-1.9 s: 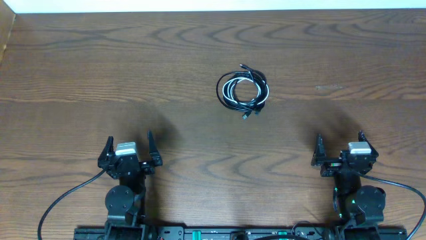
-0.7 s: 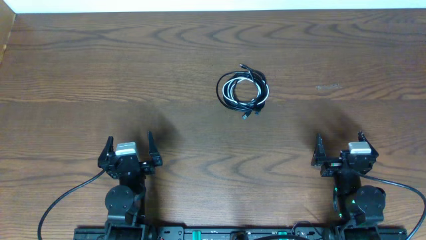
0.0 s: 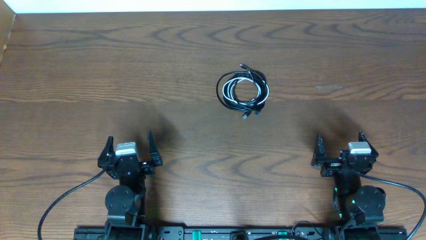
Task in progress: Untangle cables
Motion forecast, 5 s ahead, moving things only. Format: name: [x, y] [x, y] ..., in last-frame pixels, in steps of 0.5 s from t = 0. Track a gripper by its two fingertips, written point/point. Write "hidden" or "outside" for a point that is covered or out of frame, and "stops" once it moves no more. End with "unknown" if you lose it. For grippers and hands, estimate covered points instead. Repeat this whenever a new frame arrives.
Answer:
robot's left gripper: [114, 138]/[150, 134] [114, 138]/[150, 134] [114, 138]/[150, 134] [114, 138]/[150, 134] [115, 137]/[151, 134] [120, 144]/[155, 142] [111, 137]/[149, 134] [103, 99]/[146, 98] [114, 81]/[152, 81] stops
robot's right gripper: [318, 135]/[357, 133] [318, 135]/[357, 133] [318, 135]/[357, 133] [318, 135]/[357, 133] [318, 135]/[357, 133] [318, 135]/[357, 133] [318, 135]/[357, 133] [318, 135]/[357, 133] [318, 134]/[357, 133] [324, 136]/[368, 127] [352, 143]/[405, 136]

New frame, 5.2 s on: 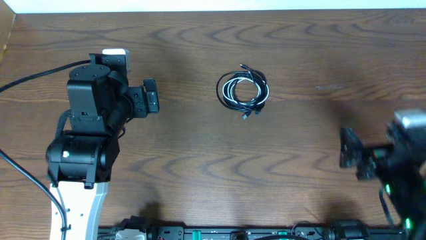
robot's left gripper: [112, 80]/[153, 81] [113, 80]/[153, 81] [113, 83]/[154, 83] [126, 77]/[164, 78] [170, 67]/[201, 72] [195, 67]/[222, 75] [218, 73]/[239, 82] [219, 81]/[240, 90] [220, 85]/[236, 93] [224, 89]/[232, 93] [223, 90]/[233, 94]
robot's right gripper: [341, 124]/[390, 119] [315, 100]/[355, 91] [312, 87]/[336, 80] [315, 82]/[354, 76] [309, 88]/[345, 85] [303, 81]/[336, 76] [308, 81]/[340, 78] [308, 85]/[338, 82] [308, 89]/[338, 86] [308, 90]/[338, 88] [307, 93]/[338, 90]

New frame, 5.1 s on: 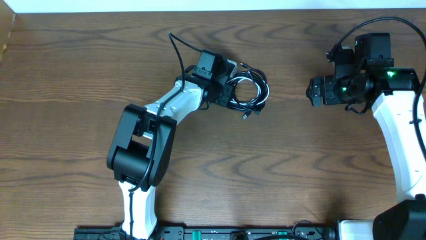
white cable: [245, 91] [239, 85] [233, 79] [230, 73] [233, 72] [234, 73] [236, 72] [235, 73] [233, 75] [236, 74] [248, 69]
long black cable: [244, 89] [237, 86] [229, 84] [226, 83] [232, 88] [234, 90] [239, 89] [238, 90] [234, 91] [237, 90] [263, 82]
tightly coiled black cable: [248, 93] [238, 92] [229, 92] [223, 94] [227, 100] [228, 102] [232, 102] [231, 102] [228, 103] [231, 102] [257, 96]
robot's left gripper: [223, 91]/[233, 96] [228, 95]/[229, 95] [227, 71]/[228, 71] [229, 47]/[230, 47] [242, 32]/[243, 33] [242, 32]/[243, 33] [242, 32]/[243, 33] [242, 33]/[243, 33] [242, 33]/[243, 33] [241, 36]/[242, 37] [224, 33]/[225, 34]
robot's right gripper: [307, 93]/[338, 90] [307, 93]/[338, 90] [307, 92]/[338, 90] [288, 91]/[313, 87] [257, 108]/[272, 97] [252, 109]/[261, 99] [253, 109]/[263, 98] [246, 110]/[255, 99] [246, 108]/[253, 101] [251, 107]/[251, 107] [301, 94]/[301, 94]

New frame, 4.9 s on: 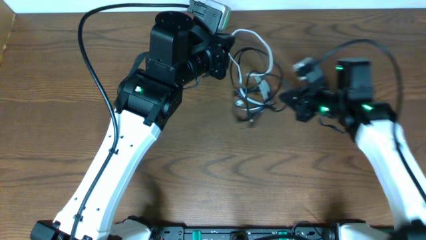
white cable: [252, 72] [230, 59] [179, 67] [163, 67] [174, 64] [206, 72] [223, 116] stops
long black cable: [256, 84] [292, 75] [310, 106] [308, 110] [299, 104] [286, 98] [284, 97] stops
tightly coiled black cable: [252, 100] [274, 81] [259, 108] [258, 119] [260, 122] stops
robot's left gripper: [230, 36]/[232, 37] [150, 18]/[151, 18] [64, 23]/[66, 23] [52, 25]/[53, 24] [109, 18]/[111, 18] [170, 24]/[179, 25] [187, 47]/[208, 51] [238, 81]/[256, 88] [252, 95]/[268, 102] [252, 98]/[267, 105] [253, 104]/[259, 107]
robot's right gripper: [284, 96]/[284, 96] [373, 98]/[373, 98] [412, 118]/[412, 118] [414, 119]/[414, 119] [388, 98]/[388, 98] [359, 81]/[359, 81] [351, 80]/[351, 80] [348, 81]/[348, 81] [347, 82]/[347, 82] [347, 83]/[347, 83] [346, 86]/[346, 86]

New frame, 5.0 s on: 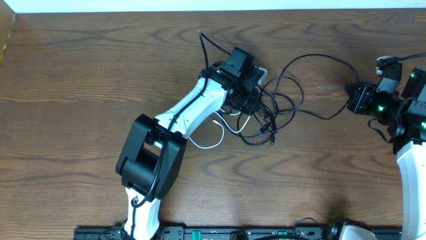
white cable: [223, 116] [225, 105] [232, 80] [227, 97] [226, 101] [226, 101] [226, 101] [226, 101] [225, 100] [227, 98] [260, 82]
long black cable: [282, 98] [280, 103] [274, 111] [265, 111] [262, 111] [262, 112] [261, 116] [260, 120] stops
robot's left gripper: [253, 104]/[259, 107] [259, 97]/[261, 98] [245, 23]/[247, 24] [225, 13]/[227, 14] [218, 24]/[223, 26] [211, 33]/[216, 35] [200, 34]/[208, 37] [184, 36]/[197, 39] [180, 37]/[207, 46] [180, 41]/[207, 50] [181, 55]/[207, 63]
robot's right gripper: [346, 86]/[346, 86] [341, 92]/[358, 96] [313, 96]/[341, 100] [257, 89]/[277, 78] [252, 94]/[274, 85] [244, 82]/[271, 81] [240, 83]/[267, 86] [236, 82]/[257, 85] [245, 84]/[245, 84] [242, 81]/[242, 81] [278, 37]/[278, 37]

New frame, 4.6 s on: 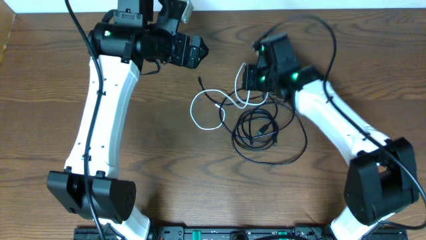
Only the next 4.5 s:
white cable: [228, 97] [268, 78] [308, 59] [358, 81] [389, 100] hidden [419, 162] hidden [418, 116] [416, 113]
robot's left gripper: [180, 43]/[207, 52] [181, 55]/[207, 63] [181, 55]/[207, 64] [181, 55]/[207, 64] [184, 53]/[209, 62] [185, 53]/[210, 62] [185, 53]/[210, 62] [185, 51]/[210, 60] stops
robot's right gripper: [245, 76]/[245, 76] [291, 27]/[291, 27] outside outside outside outside outside outside outside outside

